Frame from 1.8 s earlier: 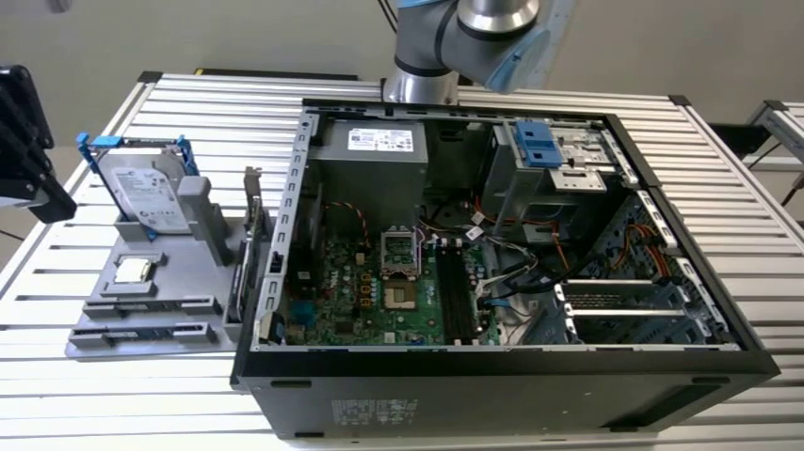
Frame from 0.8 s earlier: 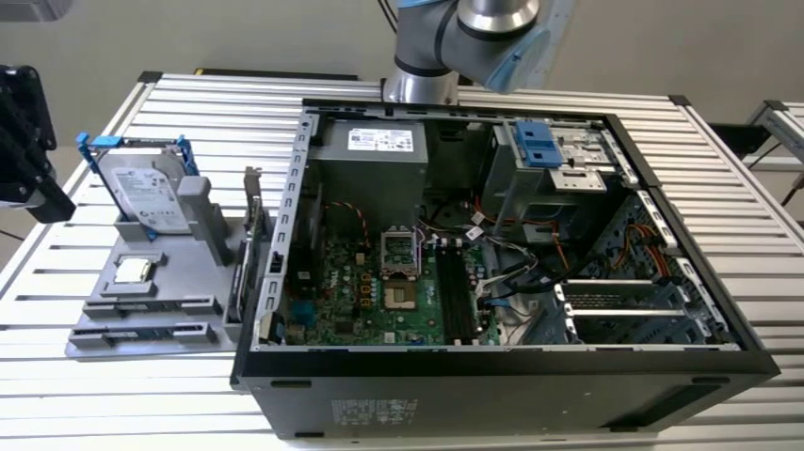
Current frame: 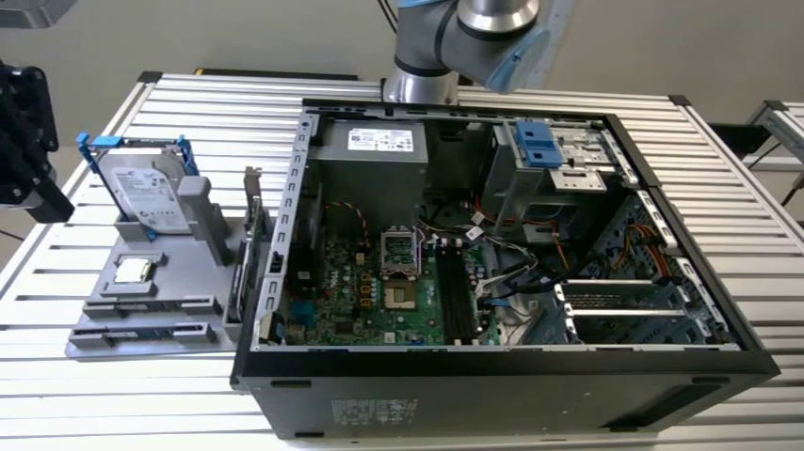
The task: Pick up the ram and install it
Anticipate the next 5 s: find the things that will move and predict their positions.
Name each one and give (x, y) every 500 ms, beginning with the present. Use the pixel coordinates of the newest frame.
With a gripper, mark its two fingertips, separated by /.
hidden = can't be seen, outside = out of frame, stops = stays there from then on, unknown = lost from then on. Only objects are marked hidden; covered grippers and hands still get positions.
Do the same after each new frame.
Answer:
gripper: (58, 218)/(58, 218) (58, 218)/(58, 218) (57, 219)/(57, 219) (57, 219)/(57, 219) (57, 219)/(57, 219) (57, 219)/(57, 219) (57, 218)/(57, 218) (58, 218)/(58, 218) (57, 218)/(57, 218) (58, 218)/(58, 218) (15, 252)/(74, 168)

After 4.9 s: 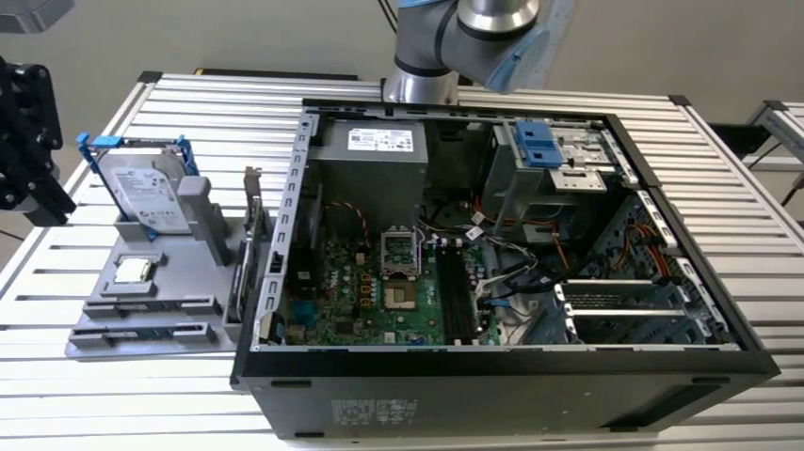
gripper: (15, 252)/(74, 168) (15, 252)/(73, 168) (15, 252)/(73, 168) (15, 252)/(73, 168) (15, 254)/(72, 170) (18, 256)/(73, 172) (21, 258)/(74, 174) (24, 260)/(74, 176) (27, 261)/(75, 178) stops

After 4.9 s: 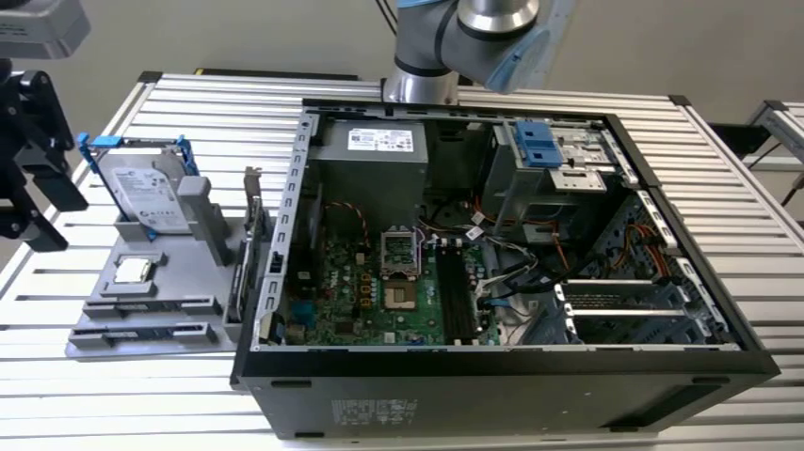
gripper: (31, 264)/(77, 181) (33, 266)/(78, 183) (35, 268)/(79, 185) (37, 270)/(81, 187) (39, 272)/(82, 189) (41, 274)/(83, 192) (42, 276)/(84, 193) (43, 276)/(84, 194) (45, 278)/(86, 196) (49, 281)/(89, 200) (52, 284)/(91, 203)

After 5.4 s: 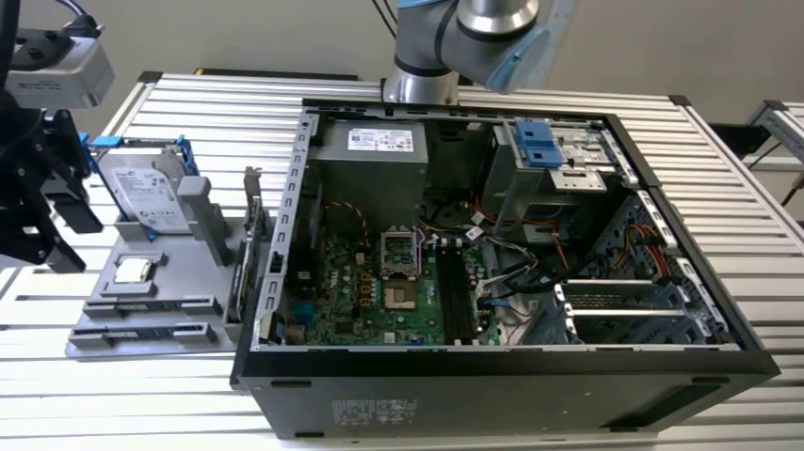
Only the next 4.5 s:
gripper: (54, 287)/(93, 205) (57, 289)/(95, 208) (59, 292)/(97, 211) (62, 294)/(98, 213) (64, 296)/(100, 216) (66, 298)/(102, 218) (68, 300)/(103, 220) (70, 302)/(105, 222) stops

